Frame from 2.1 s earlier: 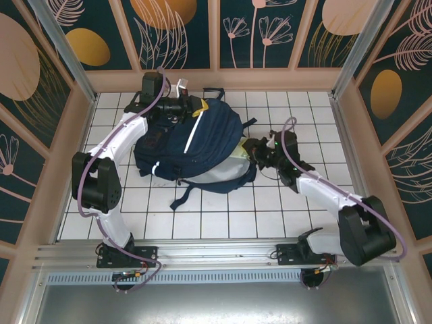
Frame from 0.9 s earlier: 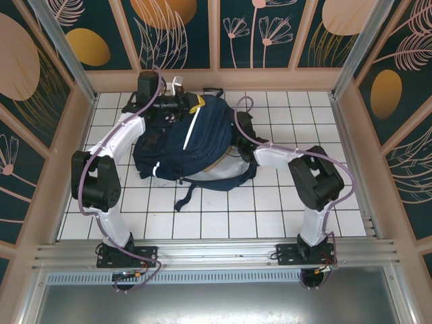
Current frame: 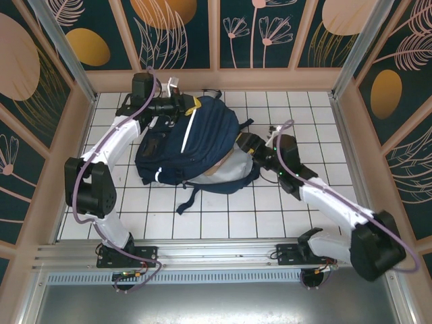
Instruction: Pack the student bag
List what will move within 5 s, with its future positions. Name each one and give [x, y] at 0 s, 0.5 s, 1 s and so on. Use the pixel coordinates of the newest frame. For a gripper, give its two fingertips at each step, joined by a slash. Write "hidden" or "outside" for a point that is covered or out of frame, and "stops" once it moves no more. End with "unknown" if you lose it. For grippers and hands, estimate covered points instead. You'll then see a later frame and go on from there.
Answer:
robot's left gripper: [198, 104]/[199, 104] [207, 129]/[214, 125] [172, 151]/[188, 144] [166, 176]/[182, 168] [164, 168]/[181, 161] [167, 165]/[189, 165] [168, 187]/[186, 183] [168, 188]/[185, 184] [166, 186]/[184, 181] stops
robot's right gripper: [238, 138]/[248, 147] [251, 146]/[266, 152] [226, 169]/[241, 168] [220, 170]/[234, 169] [221, 172]/[235, 172] [239, 177]/[250, 182] [234, 173]/[248, 183] [231, 166]/[239, 173] [232, 156]/[242, 163] [228, 147]/[238, 153] [221, 143]/[230, 148]

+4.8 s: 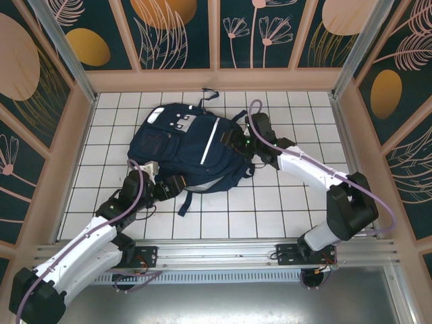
robot's left gripper: [164, 187]/[182, 181] [164, 188]/[182, 183] [160, 186]/[178, 180] [167, 182]/[181, 180] [173, 184]/[187, 182] [177, 178]/[185, 178] [181, 177]/[181, 177] [181, 183]/[182, 183] [194, 189]/[196, 189] [213, 189]/[214, 190] [212, 188]/[213, 189]
robot's right gripper: [224, 140]/[233, 145] [219, 144]/[223, 147] [211, 128]/[211, 128] [207, 117]/[207, 117] [207, 117]/[208, 117] [207, 117]/[207, 117] [210, 115]/[210, 116] [217, 128]/[217, 129] [222, 137]/[222, 137] [222, 139]/[222, 139] [242, 133]/[254, 142]

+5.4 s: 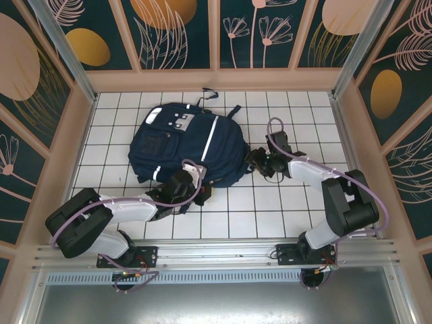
navy blue backpack: [189, 145] [189, 145] [195, 143] [202, 142] [205, 140] [204, 141] [203, 141] [203, 141] [203, 141] [201, 140] [199, 139]
robot's left gripper: [211, 189]/[211, 189] [210, 189]/[210, 190] [209, 190]/[210, 190] [211, 184]/[211, 184] [203, 182]/[203, 182] [206, 191]/[207, 191] [212, 190]/[212, 190] [211, 190]/[212, 190] [213, 190]/[213, 190] [211, 191]/[212, 191] [212, 189]/[215, 190]
robot's right gripper: [248, 160]/[255, 166] [243, 159]/[249, 164] [242, 155]/[244, 157] [249, 167]/[250, 168] [242, 177]/[243, 178] [238, 176]/[239, 178] [239, 175]/[243, 179] [232, 155]/[241, 159] [227, 149]/[236, 154] [224, 150]/[228, 154] [223, 148]/[223, 148]

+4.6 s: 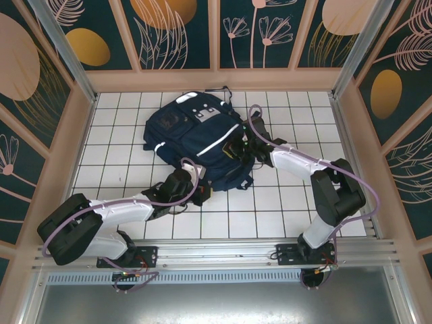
robot's left gripper: [211, 190]/[211, 190] [214, 188]/[217, 189] [224, 187]/[229, 190] [210, 175]/[220, 180] [191, 159]/[203, 161] [186, 159]/[198, 160] [185, 158]/[197, 159] [184, 159]/[196, 159] [183, 160]/[195, 159] [188, 174]/[193, 167] [192, 167]/[194, 161]
robot's right gripper: [225, 150]/[225, 151] [223, 147]/[223, 148] [223, 146]/[223, 146] [231, 135]/[238, 140] [218, 172]/[226, 172] [217, 188]/[225, 190] [212, 188]/[218, 190] [212, 186]/[214, 187] [215, 184]/[215, 184] stops

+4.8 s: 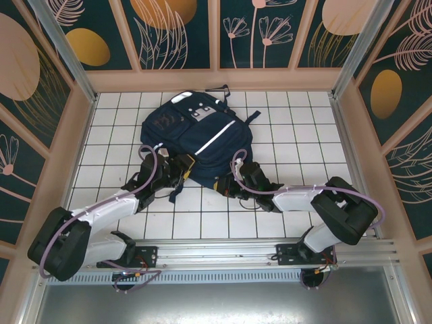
navy blue backpack: [198, 138] [198, 138] [197, 138] [195, 138] [197, 137] [209, 130] [215, 131] stops
robot's left gripper: [190, 168]/[193, 160] [192, 167]/[194, 161] [190, 161]/[191, 161] [183, 161]/[184, 160] [181, 156]/[182, 155] [188, 138]/[195, 136] [179, 164]/[187, 157] [191, 169]/[197, 160] [193, 171]/[198, 164] [191, 172]/[196, 165] [197, 174]/[201, 170]
robot's right gripper: [216, 186]/[216, 186] [216, 186]/[216, 187] [218, 188]/[218, 188] [228, 184]/[228, 184] [231, 182]/[231, 182] [223, 185]/[223, 185] [217, 185]/[217, 185] [215, 184]/[215, 184] stops

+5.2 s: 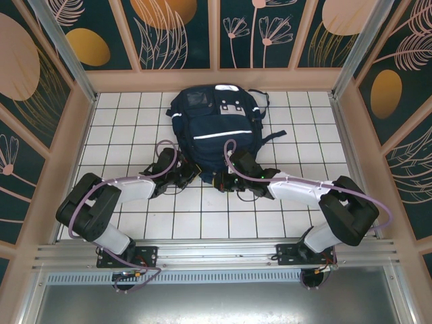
navy blue backpack: [217, 131] [215, 132] [210, 134] [207, 131] [203, 129] [202, 129] [202, 129] [202, 129] [200, 129] stops
robot's left gripper: [198, 171]/[199, 171] [189, 166]/[189, 166] [180, 167]/[181, 167] [162, 158]/[169, 150] [161, 174]/[167, 164] [168, 177]/[174, 167] [169, 169]/[170, 167] [168, 167]/[168, 166] stops
robot's right gripper: [214, 183]/[214, 183] [222, 182]/[222, 182] [228, 179]/[229, 180] [211, 181]/[212, 181] [195, 176]/[195, 176] [194, 176]/[194, 176] [196, 176]/[196, 176] [207, 176]/[207, 176] [218, 173]/[219, 173] [223, 171]/[223, 171] [224, 167]/[225, 167]

